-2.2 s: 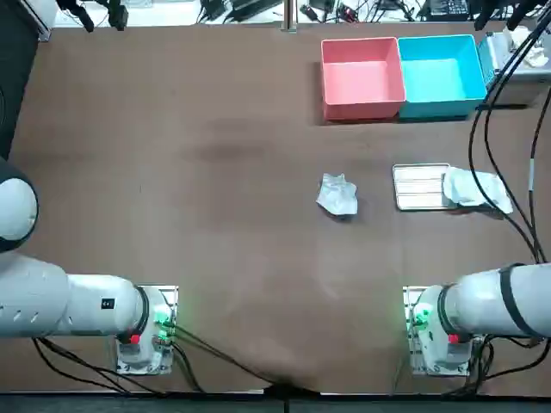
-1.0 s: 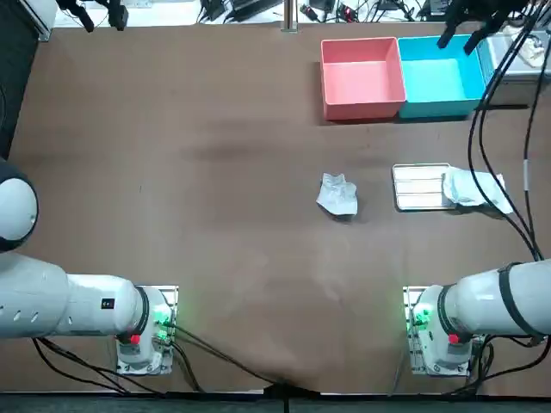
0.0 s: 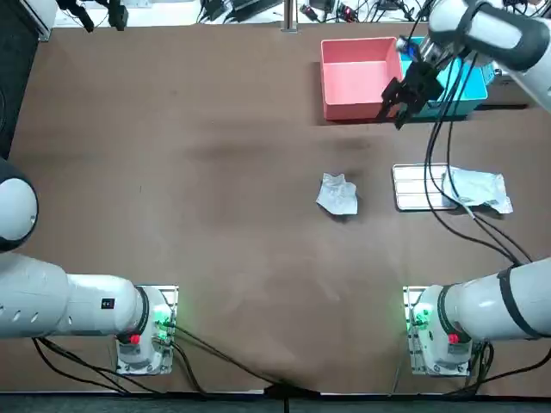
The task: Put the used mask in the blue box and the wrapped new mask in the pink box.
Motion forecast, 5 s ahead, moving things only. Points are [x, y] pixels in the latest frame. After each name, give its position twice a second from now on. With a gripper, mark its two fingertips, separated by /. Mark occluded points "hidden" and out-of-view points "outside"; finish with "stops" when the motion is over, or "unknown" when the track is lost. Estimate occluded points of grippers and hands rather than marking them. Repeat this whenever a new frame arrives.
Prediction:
crumpled used mask: [337, 195] [337, 195] [337, 195] [337, 195] [337, 195] [337, 195] [335, 195] [337, 172] [371, 112] [412, 45] [423, 54]
right gripper: [380, 120]/[398, 128] [361, 162]/[381, 164] [353, 177]/[371, 177] [346, 188]/[362, 186] [344, 192]/[360, 190] [341, 197]/[357, 195] [344, 199]/[351, 197] [348, 178]/[353, 177] [382, 122]/[387, 122] [422, 59]/[426, 62] [432, 66]/[437, 69]

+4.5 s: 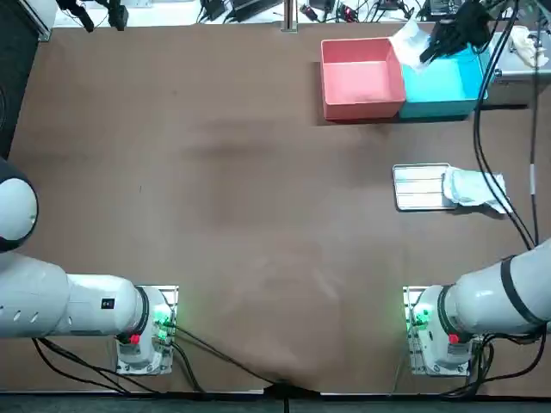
crumpled used mask: [412, 45] [423, 54] [434, 64] [437, 71] [436, 76] stops
right gripper: [422, 59]/[426, 62] [432, 66]/[437, 69] [442, 73]/[448, 77] [448, 75]/[458, 79] [452, 75]/[469, 79] [451, 86]/[473, 87] [444, 122]/[468, 116] [447, 163]/[471, 154] [451, 184]/[475, 175] [453, 189]/[474, 181] [454, 191]/[471, 185]

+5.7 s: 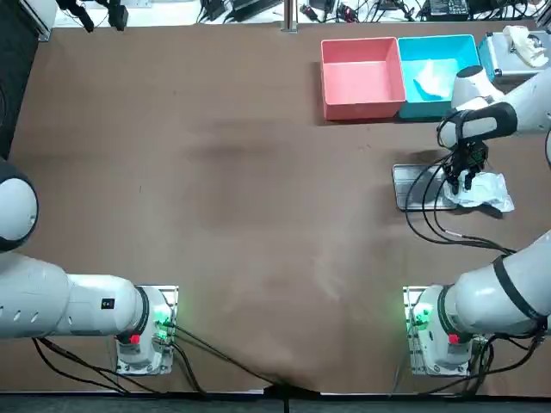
plastic-wrapped new mask: [478, 190] [478, 172] [478, 129] [448, 87] [399, 52] [377, 58] [368, 72] [367, 84] [366, 87] stops
right gripper: [455, 193]/[467, 189] [471, 168]/[478, 165] [476, 120]/[483, 118] [449, 78]/[455, 77] [402, 44]/[407, 44] [377, 49]/[382, 49] [368, 68]/[374, 68] [361, 79]/[368, 80] [369, 65]/[382, 67] [380, 45]/[400, 49] [392, 26]/[418, 31]

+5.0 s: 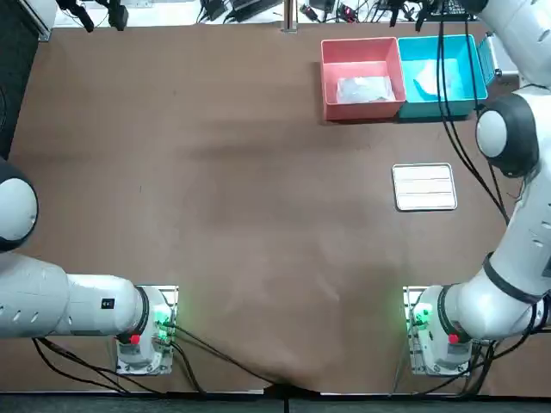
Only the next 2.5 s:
right gripper: [392, 26]/[418, 31] [418, 17]/[445, 15] [433, 9]/[464, 9] [455, 14]/[488, 14] [467, 31]/[499, 31] [474, 42]/[507, 42]

